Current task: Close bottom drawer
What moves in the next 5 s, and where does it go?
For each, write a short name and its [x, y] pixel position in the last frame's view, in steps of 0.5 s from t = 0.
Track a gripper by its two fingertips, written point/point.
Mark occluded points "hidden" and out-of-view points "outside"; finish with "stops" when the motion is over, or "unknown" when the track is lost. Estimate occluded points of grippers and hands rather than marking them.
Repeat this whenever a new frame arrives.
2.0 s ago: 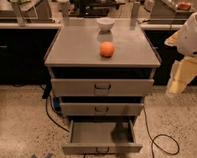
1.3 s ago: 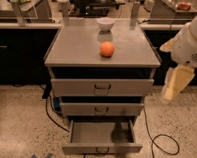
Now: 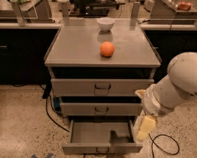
white robot gripper with yellow fingers: [136, 92]/[139, 140] [122, 112]/[119, 150] [111, 129]/[108, 148] [109, 135]/[109, 141] [108, 138]/[108, 140] [107, 148]/[106, 150] [104, 149]/[104, 151] [106, 149]/[105, 151] [109, 147]/[109, 149] [110, 148]/[109, 151] [110, 150]/[110, 152]

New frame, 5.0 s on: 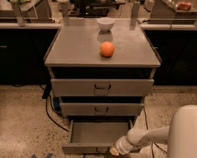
gray drawer with black handle: [102, 137] [102, 137] [102, 137] [102, 136] [102, 136] [102, 135] [102, 135] [102, 132] [102, 131] [102, 130] [102, 127]
white robot gripper with yellow fingers: [110, 150]/[110, 152] [112, 151]/[112, 153] [114, 152]/[114, 155] [114, 151]/[114, 153] [113, 149]/[113, 151] [113, 147]/[113, 149] [112, 147]/[112, 149] [112, 141]/[112, 142] [111, 139]/[112, 140] [112, 138]/[112, 140] [112, 137]/[113, 139]

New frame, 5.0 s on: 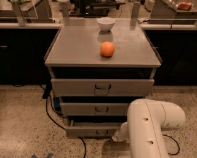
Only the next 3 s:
white robot gripper with yellow fingers: [112, 137]/[113, 139] [114, 136]/[114, 138] [115, 135]/[115, 138] [114, 134]/[114, 136] [114, 129]/[114, 131] [110, 132]/[111, 134] [110, 130]/[111, 132]

